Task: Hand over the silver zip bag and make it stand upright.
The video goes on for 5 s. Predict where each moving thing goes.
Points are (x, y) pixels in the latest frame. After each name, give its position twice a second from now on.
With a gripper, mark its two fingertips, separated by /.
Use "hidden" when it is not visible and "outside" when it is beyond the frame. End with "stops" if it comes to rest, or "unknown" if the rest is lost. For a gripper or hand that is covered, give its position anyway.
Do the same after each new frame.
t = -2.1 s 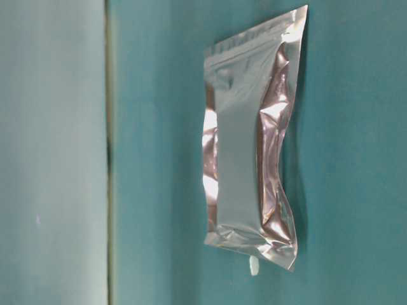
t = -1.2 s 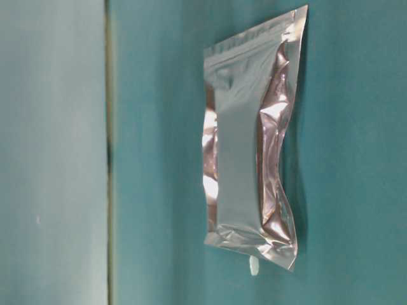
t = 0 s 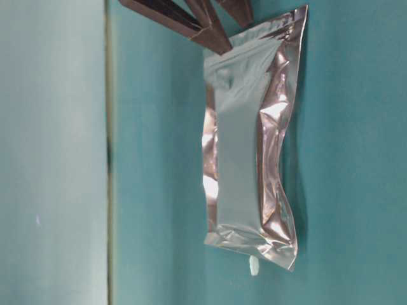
silver zip bag: (247, 146) (247, 152) (247, 157) (247, 162) (219, 156) (192, 136) (162, 113) (135, 120) (128, 137) (130, 141) (130, 142)
left gripper: (226, 51)/(249, 28) (228, 71)/(249, 42) (229, 90)/(249, 56) (245, 72)/(248, 69) (182, 74)/(185, 71) (123, 71)/(126, 69) (70, 76)/(72, 74) (34, 103)/(35, 101) (31, 130)/(32, 129) (41, 138)/(43, 137) (48, 140)/(50, 139)

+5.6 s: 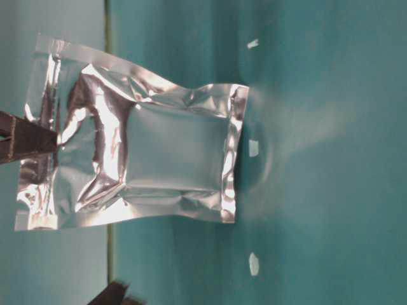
silver zip bag: (129, 143) (130, 143) (130, 143) (130, 144) (130, 145) (131, 146) (131, 146) (131, 148) (130, 150) (129, 151) (128, 153)
left gripper: (57, 142)/(58, 141) (57, 142)/(58, 142) (57, 143)/(58, 142) (58, 145)/(59, 144) (58, 147)/(59, 146) (59, 148)/(60, 147) (61, 149)/(62, 149) (62, 151)/(64, 151) outside outside outside
right gripper: (140, 301)/(122, 283) (190, 215)/(163, 217) (207, 161)/(179, 174) (209, 156)/(183, 168) (211, 155)/(187, 168) (216, 147)/(190, 162) (210, 147)/(200, 156) (210, 148)/(201, 156) (212, 149)/(203, 157) stops

